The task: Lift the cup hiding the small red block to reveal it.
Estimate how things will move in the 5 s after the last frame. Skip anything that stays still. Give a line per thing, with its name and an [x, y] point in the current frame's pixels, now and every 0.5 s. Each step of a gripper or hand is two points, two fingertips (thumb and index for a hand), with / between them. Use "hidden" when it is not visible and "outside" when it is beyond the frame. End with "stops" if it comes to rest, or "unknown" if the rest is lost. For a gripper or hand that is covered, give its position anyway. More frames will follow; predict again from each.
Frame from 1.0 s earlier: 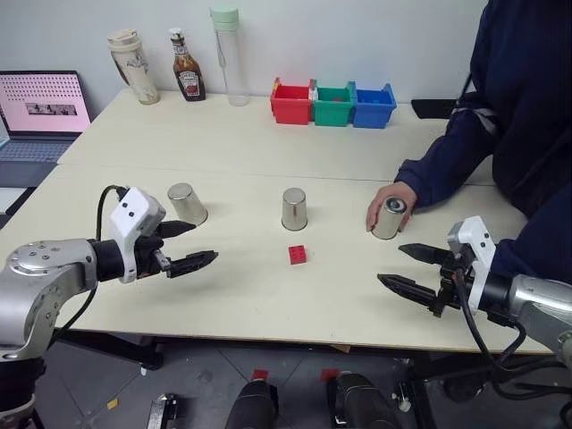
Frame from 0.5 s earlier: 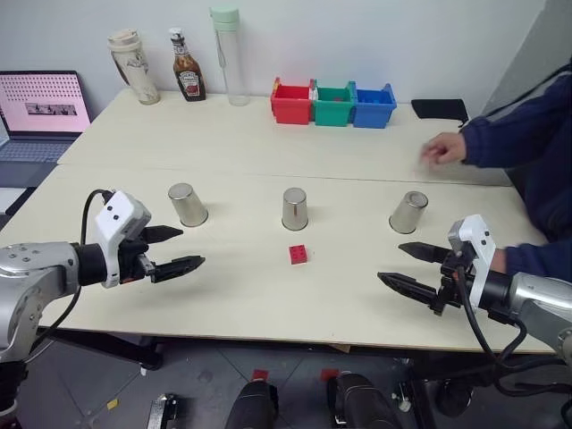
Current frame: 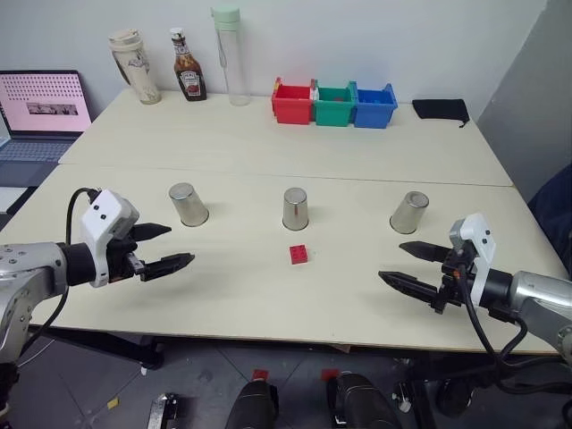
steel cup: [295, 209] [295, 209] [297, 230] [303, 240] [307, 211] hidden hidden [207, 204] [204, 198] [195, 184] [186, 169]
steel cup: [188, 205] [188, 205] [188, 205] [188, 205] [198, 208] [242, 218] [265, 215] [288, 212] [298, 211] stops
small red block: [298, 255] [298, 255] [298, 255] hidden hidden hidden hidden hidden hidden hidden [213, 214]
left gripper: [172, 229]/[195, 256] [174, 222]/[198, 248] [176, 218]/[199, 244] [179, 216]/[203, 241] [182, 216]/[206, 241] [181, 216]/[205, 240] [174, 212]/[202, 232] [167, 208]/[199, 225] [169, 192]/[201, 206] [166, 173]/[198, 183] [163, 153]/[194, 159]
right gripper: [399, 245]/[378, 273] [398, 246]/[376, 273] [396, 246]/[375, 273] [396, 243]/[374, 271] [395, 240]/[374, 268] [391, 239]/[370, 267] [378, 233]/[359, 264] [365, 227]/[348, 261] [350, 220]/[335, 260] [348, 215]/[332, 257] [346, 211]/[330, 253]
hand on the left: outside [542, 176]/[525, 167] [379, 224]/[350, 225] [318, 250]/[288, 253] [320, 227]/[292, 223] outside outside outside outside outside outside
hand on the right: outside outside outside outside [334, 153]/[310, 137] [247, 227]/[212, 220] outside outside outside outside outside

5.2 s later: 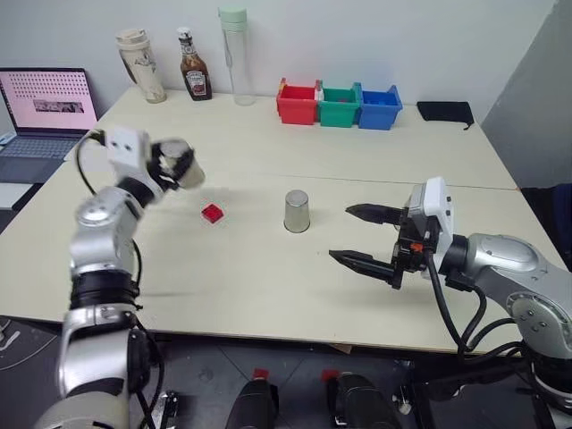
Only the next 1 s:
steel cup: [182, 164] [171, 182] [172, 200]
left gripper: [162, 145]/[193, 150] [152, 167]/[184, 172] [153, 190]/[186, 193]

